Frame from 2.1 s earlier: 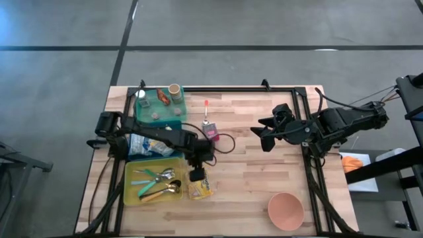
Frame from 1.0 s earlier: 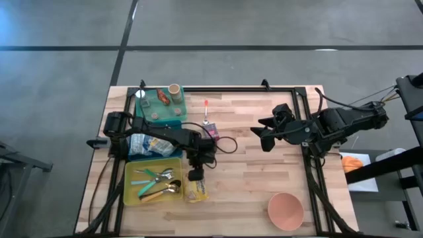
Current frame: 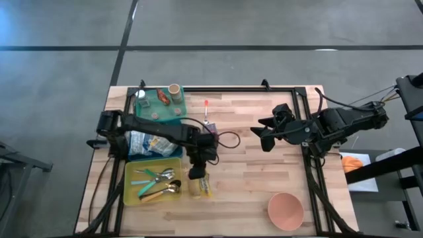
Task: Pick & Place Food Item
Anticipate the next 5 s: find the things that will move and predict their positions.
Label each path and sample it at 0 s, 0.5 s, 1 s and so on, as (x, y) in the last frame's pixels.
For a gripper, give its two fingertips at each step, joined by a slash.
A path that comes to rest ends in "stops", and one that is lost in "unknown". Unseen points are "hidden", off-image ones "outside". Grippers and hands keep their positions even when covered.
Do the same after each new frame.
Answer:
yellow snack bag: (199, 182) (189, 167) (178, 151) (169, 139) (164, 140) (165, 144) (165, 145) (166, 145) stops
robot's left gripper: (204, 175)/(204, 175) (197, 158)/(197, 158) (178, 127)/(178, 127) (169, 125)/(169, 125) (160, 126)/(160, 126) (162, 135)/(162, 135) (163, 137)/(163, 137) (162, 136)/(167, 138) (165, 128)/(176, 133) (199, 118)/(201, 131) (215, 131)/(208, 142)

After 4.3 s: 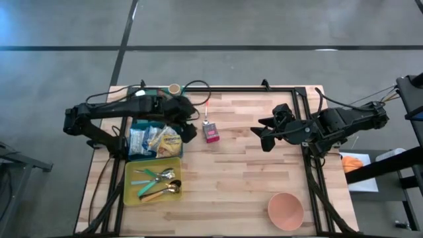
pink-lidded spice tin: (211, 132) (211, 132) (211, 132) (211, 132) (211, 132) (211, 132) (212, 131) (215, 130) (215, 128) (213, 123) (210, 120)
robot's left gripper: (190, 118)/(196, 129) (209, 129)/(204, 141) (222, 126)/(215, 137) (219, 128)/(210, 137) (216, 128)/(204, 138) (217, 131)/(204, 140) (217, 129)/(203, 137) (223, 127)/(210, 135) (223, 125)/(211, 135) (223, 121)/(212, 133) (222, 114)/(213, 127)

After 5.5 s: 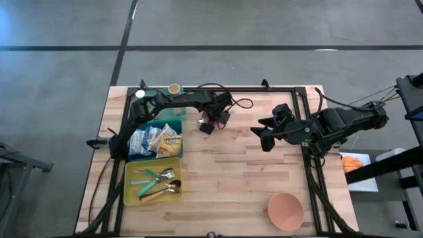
pink-lidded spice tin: (210, 120) (210, 120) (209, 120) (209, 121) (209, 123) (210, 129) (217, 130) (225, 115) (231, 98) (235, 104) (235, 107)
robot's left gripper: (221, 115)/(213, 128) (220, 115)/(213, 128) (217, 115)/(210, 128) (218, 114)/(209, 126) (217, 117)/(210, 126) (212, 129)/(209, 140) (222, 138)/(220, 145) (225, 107)/(231, 114) (228, 91)/(236, 93) (236, 97)/(240, 101) (240, 100)/(239, 104)
robot's right gripper: (251, 129)/(258, 122) (251, 129)/(258, 122) (251, 129)/(258, 122) (251, 129)/(258, 122) (251, 129)/(258, 122) (251, 129)/(258, 122) (251, 127)/(258, 120) (250, 114)/(257, 110) (239, 116)/(248, 113) (234, 116)/(243, 111) (236, 118)/(243, 112)

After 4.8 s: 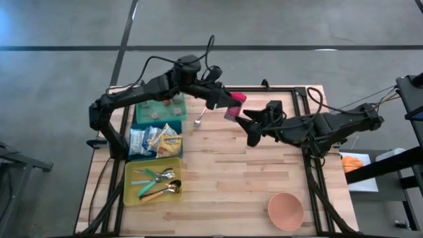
robot's left gripper: (239, 99)/(240, 103) (240, 100)/(238, 105) (239, 102)/(236, 106) (239, 102)/(235, 106) (239, 101)/(236, 106) (236, 97)/(232, 101) (236, 96)/(231, 101) (237, 95)/(231, 100) (237, 96)/(231, 101) (239, 96)/(233, 102) (240, 97)/(235, 102)
robot's right gripper: (236, 117)/(244, 111) (235, 120)/(241, 114) (232, 124)/(237, 117) (231, 126)/(236, 118) (232, 127)/(236, 119) (233, 123)/(238, 116) (232, 124)/(240, 113) (232, 116)/(242, 107) (227, 115)/(237, 106) (226, 113)/(236, 104) (227, 112)/(234, 105)

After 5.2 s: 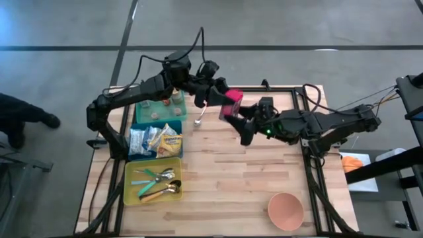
pink-lidded spice tin: (231, 105) (231, 121) (226, 122) (222, 122) (221, 122) (219, 121) (200, 111) (184, 108) (167, 104) (166, 106) (166, 108)
robot's left gripper: (240, 97)/(234, 102) (227, 114)/(231, 114) (222, 113)/(231, 113) (218, 115)/(228, 117) (219, 122)/(226, 124) (220, 122)/(225, 123) (191, 106)/(198, 108) (162, 97)/(170, 98) (164, 103)/(172, 103) (164, 106)/(172, 106) (163, 109)/(171, 109)
robot's right gripper: (226, 115)/(232, 108) (229, 130)/(236, 119) (229, 134)/(236, 123) (224, 131)/(231, 119) (223, 132)/(229, 119) (221, 132)/(231, 116) (229, 131)/(239, 117) (231, 135)/(241, 121) (235, 144)/(244, 128) stops

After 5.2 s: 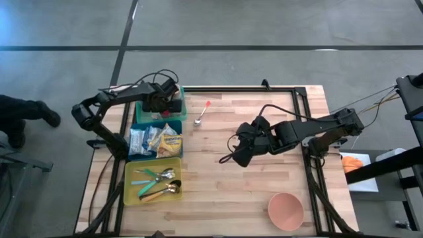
robot's left gripper: (162, 110)/(170, 110) (162, 111)/(171, 111) (163, 112)/(177, 111) (163, 105)/(175, 103) (176, 100)/(185, 99) (186, 100)/(195, 102) (191, 100)/(200, 104) (189, 107)/(198, 110) (198, 112)/(206, 117) (198, 110)/(206, 115) (200, 113)/(205, 116)
robot's right gripper: (234, 146)/(243, 131) (233, 146)/(243, 131) (232, 146)/(242, 132) (232, 146)/(242, 131) (233, 146)/(242, 131) (238, 148)/(246, 133) (251, 137)/(260, 123) (246, 143)/(252, 130) stops

